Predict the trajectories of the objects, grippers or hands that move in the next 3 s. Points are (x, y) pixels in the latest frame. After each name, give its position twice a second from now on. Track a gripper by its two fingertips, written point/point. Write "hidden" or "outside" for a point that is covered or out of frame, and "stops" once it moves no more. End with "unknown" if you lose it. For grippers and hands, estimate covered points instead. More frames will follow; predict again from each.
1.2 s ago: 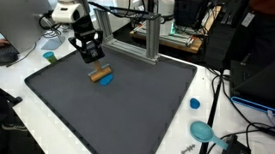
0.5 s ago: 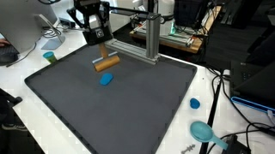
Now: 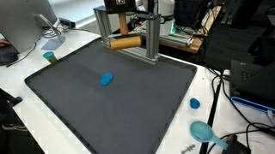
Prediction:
wooden dough roller with handle: (125, 34) (123, 36) (122, 36) (124, 27) (131, 24) (133, 24) (134, 26)
gripper: (113, 4)/(126, 2) (118, 6)/(130, 5) (109, 11)/(118, 11) (114, 1)/(122, 0) outside outside (129, 2)/(137, 4)

